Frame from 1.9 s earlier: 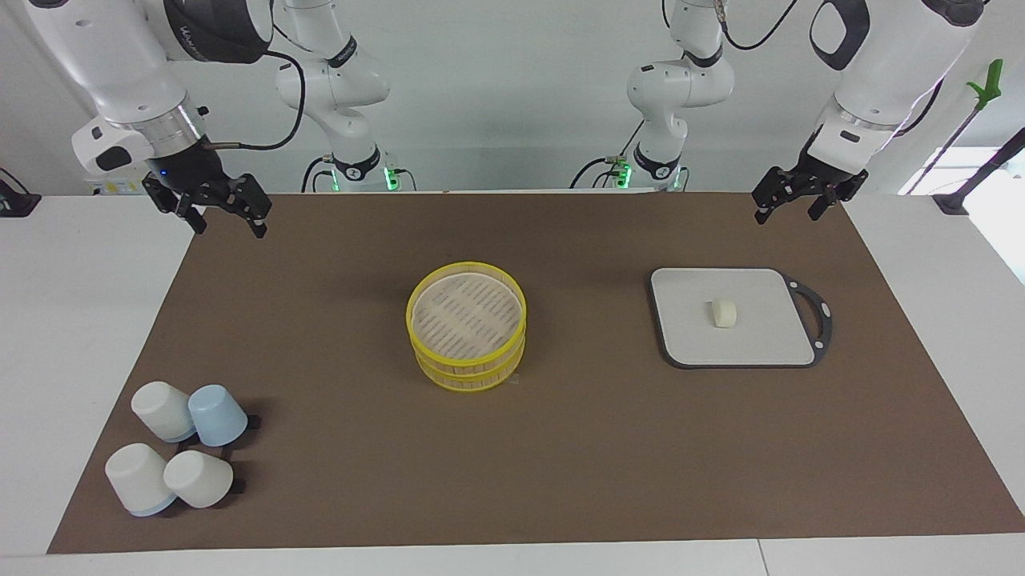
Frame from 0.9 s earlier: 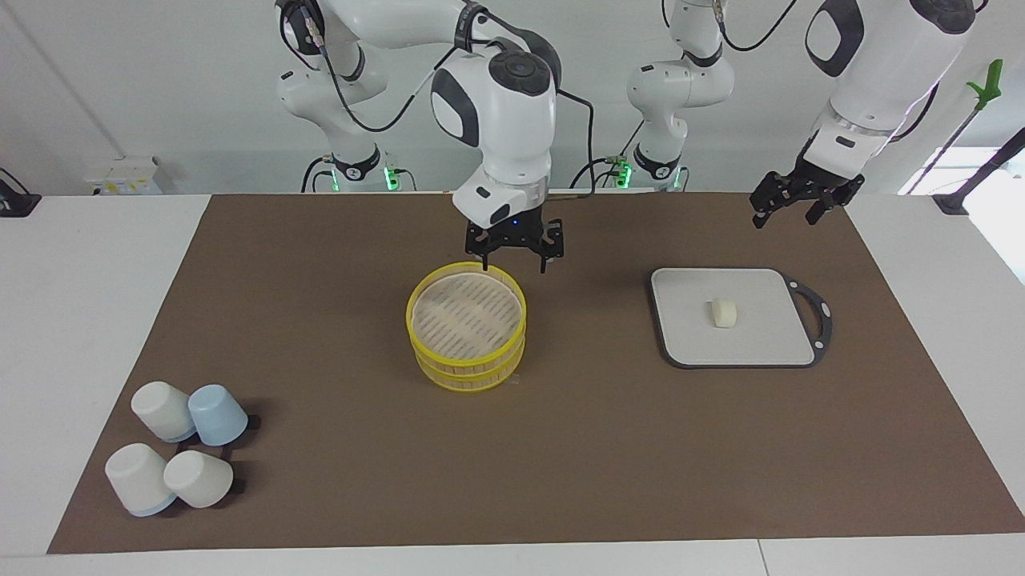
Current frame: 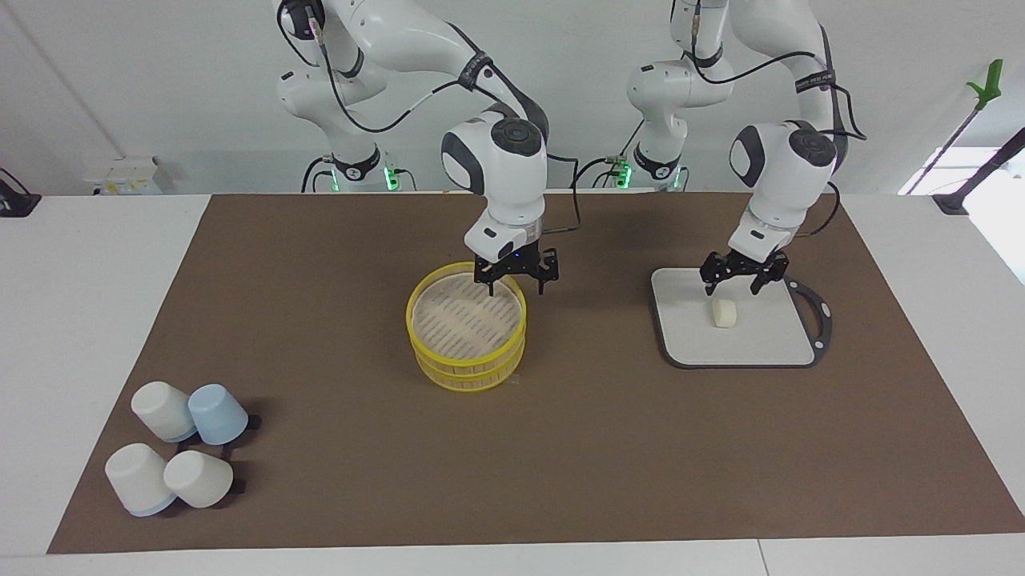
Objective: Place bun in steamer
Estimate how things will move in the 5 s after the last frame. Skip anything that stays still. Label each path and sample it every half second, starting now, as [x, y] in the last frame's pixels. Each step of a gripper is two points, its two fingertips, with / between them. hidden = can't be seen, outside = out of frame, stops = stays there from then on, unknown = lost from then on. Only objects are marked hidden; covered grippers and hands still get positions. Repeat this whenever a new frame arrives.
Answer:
yellow-rimmed steamer lid: [466, 320] [466, 320] [465, 320] [456, 318] [372, 310] [283, 303] [190, 291] [171, 281] [179, 280] [183, 280] [255, 279]
small white bun: [724, 314] [724, 314] [724, 314] [723, 312] [718, 300] [699, 289] [576, 293] [498, 319] [474, 338] stops
robot's left gripper: [711, 294]/[752, 293] [705, 313]/[746, 312] [706, 315]/[744, 315] [717, 319]/[731, 319] [723, 316]/[731, 316] [696, 291]/[703, 290] [571, 293]/[577, 292] [486, 330]/[491, 329] [473, 343]/[481, 342] [465, 333]/[508, 326] [543, 286]/[590, 272]
robot's right gripper: [493, 294]/[538, 293] [497, 301]/[536, 297] [505, 305]/[529, 302] [517, 305]/[522, 305] [493, 290]/[498, 290] [353, 287]/[358, 286] [254, 264]/[260, 263] [247, 256]/[253, 255] [252, 258]/[258, 257] [255, 257]/[260, 256] [320, 264]/[325, 263]

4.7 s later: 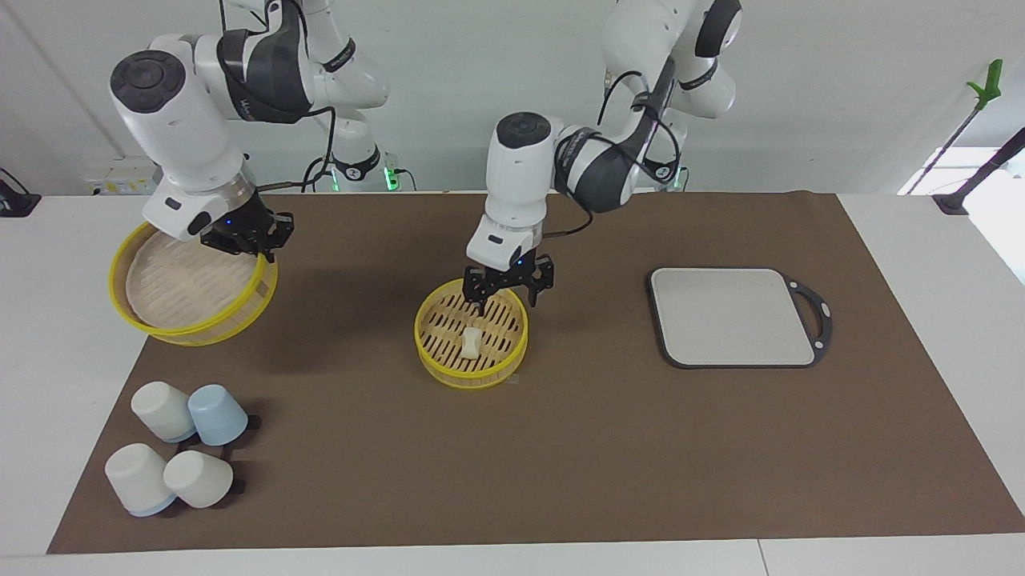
yellow-rimmed steamer lid: [192, 282] [296, 280] [414, 301] [455, 311] [464, 314] stops
robot's left gripper: [483, 314]/[530, 305] [601, 278]/[649, 263] [737, 271]/[787, 261] [769, 263]/[821, 257] [761, 255]/[812, 251] [765, 244]/[815, 240] [765, 239]/[816, 236] [765, 239]/[816, 236] stops
robot's right gripper: [266, 260]/[271, 259] [367, 264]/[372, 263] [475, 292]/[480, 291] [518, 312]/[522, 312] [518, 318]/[522, 318] [524, 314]/[528, 314] [523, 317]/[528, 317] [525, 318]/[530, 318] [523, 318]/[532, 318] [520, 312]/[527, 312] [519, 311]/[527, 311]

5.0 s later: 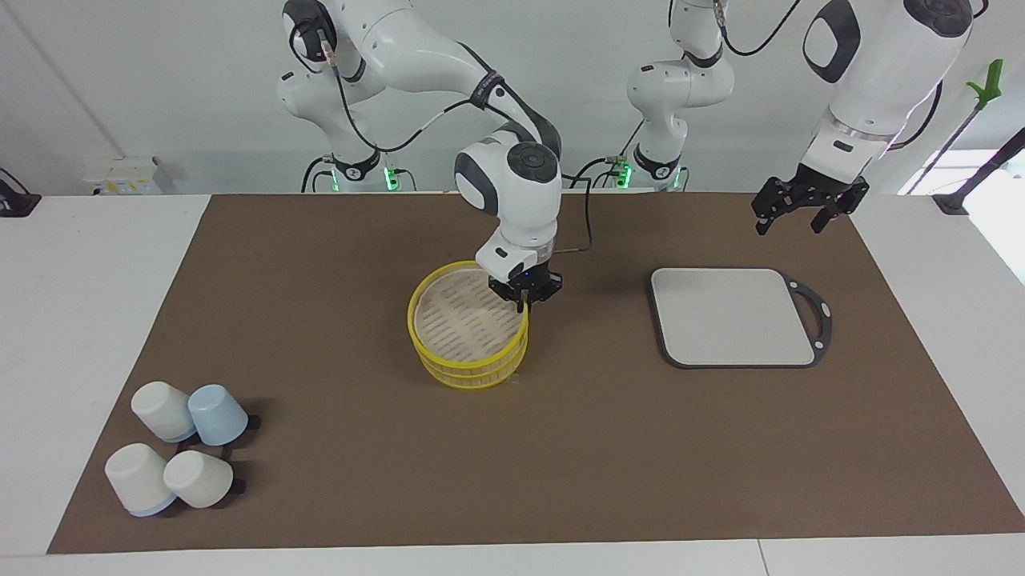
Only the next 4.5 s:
robot's right gripper: [519, 311]/[527, 311] [519, 310]/[527, 311] [520, 310]/[528, 310] [521, 309]/[530, 310] [493, 311]/[533, 316] [348, 263]/[403, 272] [265, 236]/[322, 241] [245, 225]/[300, 229] [238, 230]/[293, 235] [235, 235]/[291, 239]

